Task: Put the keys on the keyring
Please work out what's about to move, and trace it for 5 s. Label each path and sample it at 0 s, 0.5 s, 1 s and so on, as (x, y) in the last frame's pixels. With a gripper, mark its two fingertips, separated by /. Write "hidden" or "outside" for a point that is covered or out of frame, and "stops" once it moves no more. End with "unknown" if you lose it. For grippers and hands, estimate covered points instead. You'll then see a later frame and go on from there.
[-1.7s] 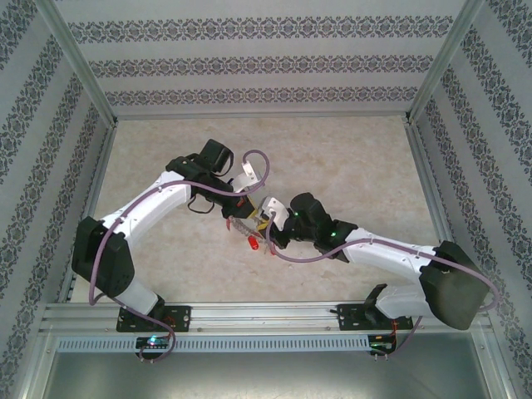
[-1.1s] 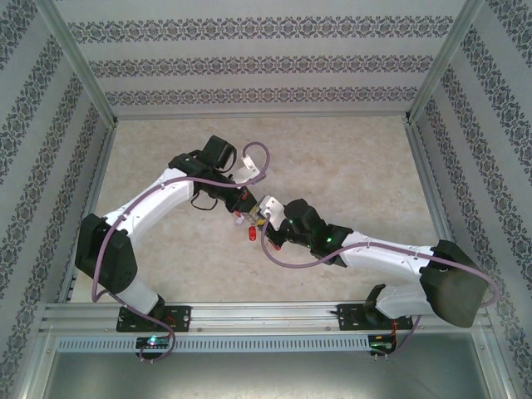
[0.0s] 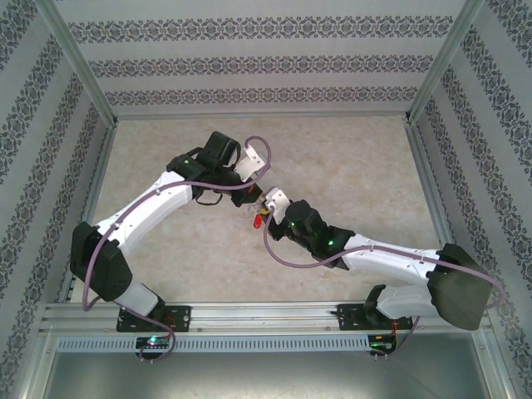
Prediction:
large metal keyring with red-tagged keys: (257, 207) (257, 201) (256, 195) (255, 187) (255, 180) (258, 181) (256, 203) (254, 218) (252, 223) stops
robot's left gripper: (260, 194)/(261, 195) (259, 188)/(259, 189) (258, 183)/(258, 184) (257, 183)/(258, 184) (255, 183)/(256, 183) (256, 181)/(256, 181) (253, 198)/(253, 199) (252, 204)/(252, 205) stops
robot's right gripper: (264, 208)/(266, 207) (262, 204)/(264, 203) (262, 199)/(263, 197) (261, 199)/(262, 197) (262, 192)/(264, 191) (262, 190)/(264, 189) (260, 210)/(267, 198) (268, 212)/(271, 201) (256, 211)/(257, 206) (253, 210)/(255, 204) (252, 211)/(253, 208)

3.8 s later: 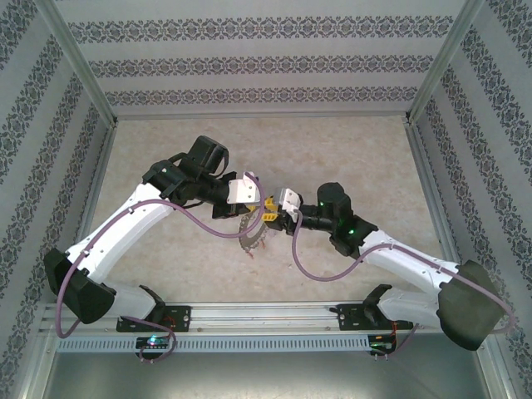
large metal keyring with red-tagged keys: (253, 223) (251, 222) (250, 222) (249, 222) (253, 218) (261, 215) (260, 219) (258, 220) (256, 218) (254, 219) (254, 224)
robot's left gripper: (254, 207)/(254, 207) (254, 207)/(254, 207) (253, 207)/(253, 208) (252, 206)/(252, 207) (253, 190)/(254, 207) (253, 188)/(256, 204) (259, 193)/(260, 202) (260, 201)/(260, 202) (254, 203)/(254, 204) (253, 206)/(253, 207) (255, 208)/(255, 209)
robot's right gripper: (260, 214)/(262, 206) (255, 207)/(256, 203) (252, 212)/(254, 206) (251, 208)/(251, 208) (257, 208)/(257, 208) (262, 204)/(262, 204) (263, 203)/(263, 203) (262, 203)/(262, 203) (261, 213)/(263, 202) (256, 217)/(257, 207) (255, 214)/(256, 207)

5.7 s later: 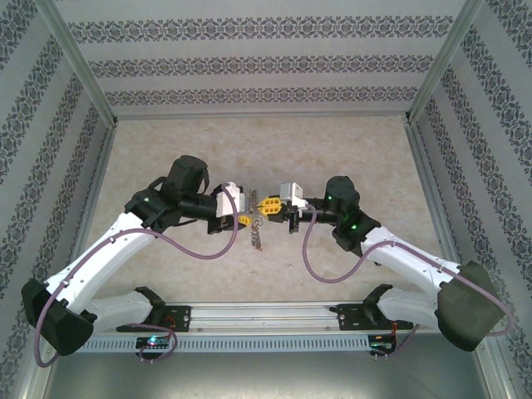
large metal keyring with red-tagged keys: (255, 218) (257, 227) (260, 225) (258, 221) (253, 214) (249, 207) (245, 202) stops
key with black tag: (377, 256) (377, 256) hidden hidden hidden hidden (375, 255) (367, 248) (361, 243) stops
robot's left gripper: (252, 212)/(252, 221) (255, 207)/(255, 212) (259, 210)/(259, 214) (258, 207)/(258, 208) (251, 200)/(252, 201) (246, 196)/(246, 197) (241, 191)/(241, 191) stops
robot's right gripper: (258, 208)/(258, 208) (259, 211)/(259, 211) (260, 213)/(260, 213) (263, 218)/(265, 203) (276, 202)/(297, 179) (355, 194)/(372, 217) (366, 234)/(381, 258) (343, 227)/(361, 244) (320, 208)/(341, 219) (364, 232)/(373, 237) (359, 237)/(369, 242)

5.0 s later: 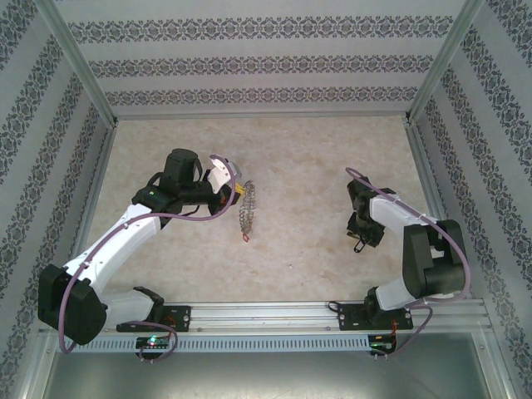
key with black tag: (359, 243) hidden hidden hidden hidden (319, 195) (316, 195) (316, 194) hidden hidden hidden
robot's right gripper: (359, 237)/(369, 242) (361, 238)/(366, 241) (365, 237)/(365, 237) (342, 229)/(342, 229) (316, 223)/(316, 223) (309, 220)/(313, 220) (311, 221)/(316, 222) (312, 221)/(317, 221) (312, 221)/(316, 221) (311, 219)/(314, 219) (308, 221)/(312, 221)

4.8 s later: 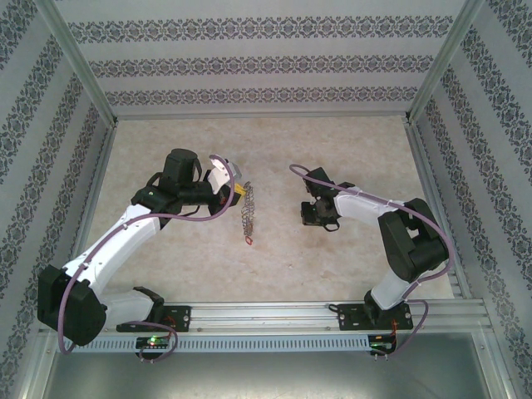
key with black tag: hidden hidden hidden (282, 205) (267, 198) (264, 190) hidden (293, 208) stops
robot's right gripper: (308, 221)/(312, 221) (309, 220)/(311, 220) (308, 217)/(308, 217) (282, 216)/(282, 216) (271, 205)/(271, 205) (276, 199)/(276, 199) (312, 215)/(312, 215) (307, 227)/(309, 225) stops

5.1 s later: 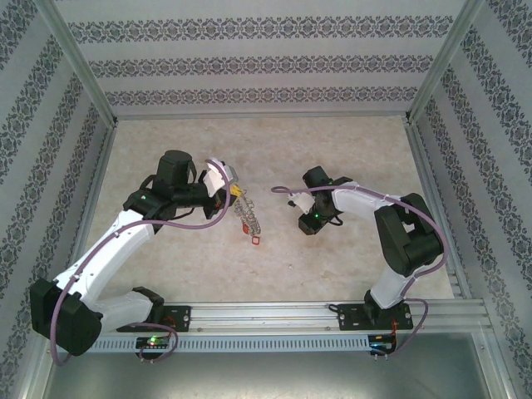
key with black tag: (295, 205) (295, 205) (289, 205) (281, 215) (282, 224) (283, 226) (283, 226) (284, 209) (273, 214) (265, 210) (257, 206)
robot's right gripper: (305, 230)/(308, 227) (306, 228)/(306, 228) (291, 213)/(291, 213) (292, 227)/(292, 227) (296, 238)/(296, 238) (297, 242)/(298, 239) (296, 241)/(296, 241) (290, 220)/(290, 220) (273, 211)/(273, 211) (253, 202)/(253, 202) (248, 200)/(248, 200)

